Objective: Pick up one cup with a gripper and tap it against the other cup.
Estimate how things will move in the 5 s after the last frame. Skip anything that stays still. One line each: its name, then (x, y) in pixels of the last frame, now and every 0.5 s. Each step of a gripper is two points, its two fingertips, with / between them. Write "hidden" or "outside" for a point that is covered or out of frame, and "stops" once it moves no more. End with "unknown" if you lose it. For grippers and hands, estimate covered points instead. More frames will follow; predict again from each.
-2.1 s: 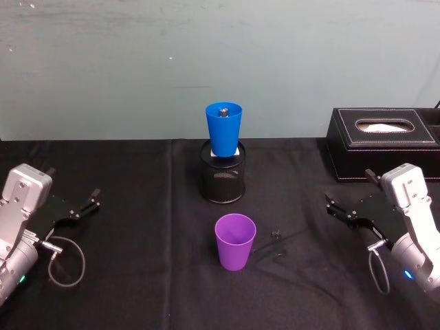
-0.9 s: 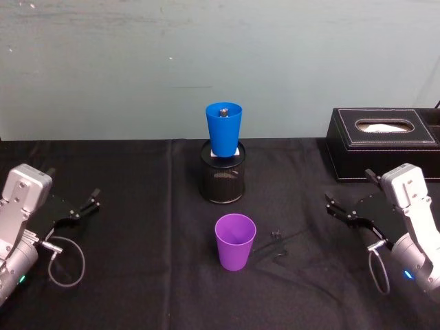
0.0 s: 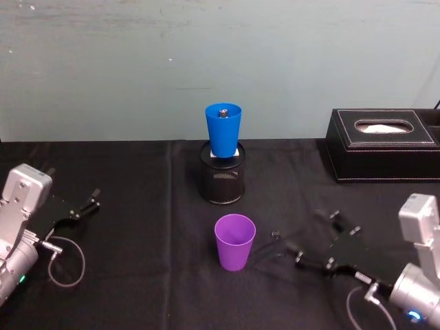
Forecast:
purple plastic cup: (235, 241) (235, 241) (230, 239) (232, 238) (232, 238) (232, 238) (231, 237) (232, 223) (234, 208) (234, 197) (234, 197)
robot's right gripper: (285, 250)/(311, 218) (243, 268)/(262, 232) (229, 266)/(248, 228) (225, 252)/(246, 218) (220, 248)/(241, 214) (220, 248)/(240, 215) (221, 244)/(238, 218) (222, 222)/(238, 197) (225, 200)/(242, 175) stops

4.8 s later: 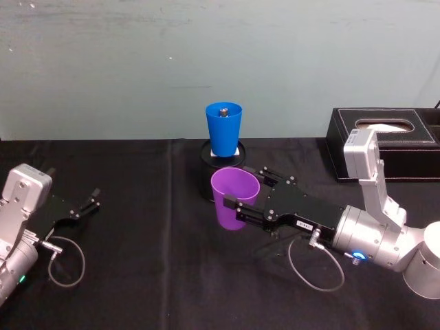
purple plastic cup: (234, 197) (234, 197) (234, 197) (234, 197) (234, 197) (234, 197) (234, 197) (234, 197) (234, 197) (234, 193) (232, 174)
robot's right gripper: (225, 199)/(243, 174) (225, 199)/(243, 174) (225, 199)/(243, 174) (225, 199)/(243, 174) (225, 199)/(243, 174) (225, 199)/(243, 174) (225, 199)/(243, 174) (225, 199)/(243, 174) (225, 199)/(243, 174) (226, 199)/(243, 174) (224, 176)/(242, 156)

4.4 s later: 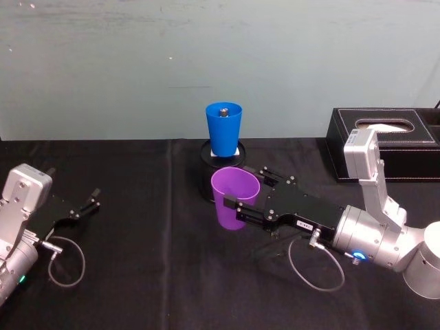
purple plastic cup: (234, 197) (232, 178) (230, 159) (228, 143) (228, 138) (228, 132) stops
robot's right gripper: (225, 199)/(243, 174) (225, 181)/(242, 160) (222, 153)/(241, 137) (218, 135)/(238, 120) (218, 125)/(237, 112) stops

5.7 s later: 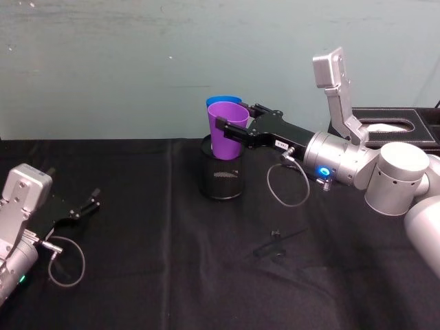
purple plastic cup: (228, 129) (228, 129) (228, 129) (228, 129) (223, 140) (217, 153) (218, 165) (225, 189) (230, 225) (232, 236) (232, 242)
robot's right gripper: (217, 122)/(237, 108) (217, 122)/(237, 108) (217, 122)/(237, 108) (217, 122)/(237, 108) (217, 122)/(237, 108) (210, 135)/(229, 120) (209, 162)/(227, 144) (215, 189)/(233, 167) (219, 228)/(238, 205) (222, 245)/(241, 222) (222, 245)/(242, 223)

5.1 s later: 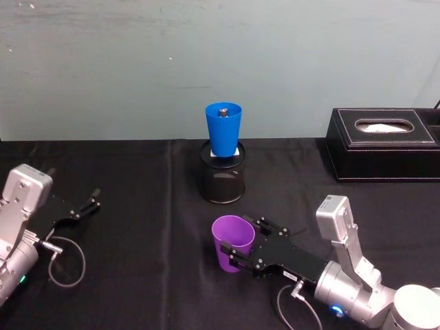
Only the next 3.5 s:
robot's right gripper: (222, 246)/(242, 222) (219, 251)/(245, 219) (226, 228)/(255, 199) (275, 201)/(312, 185) (281, 203)/(318, 188) stops

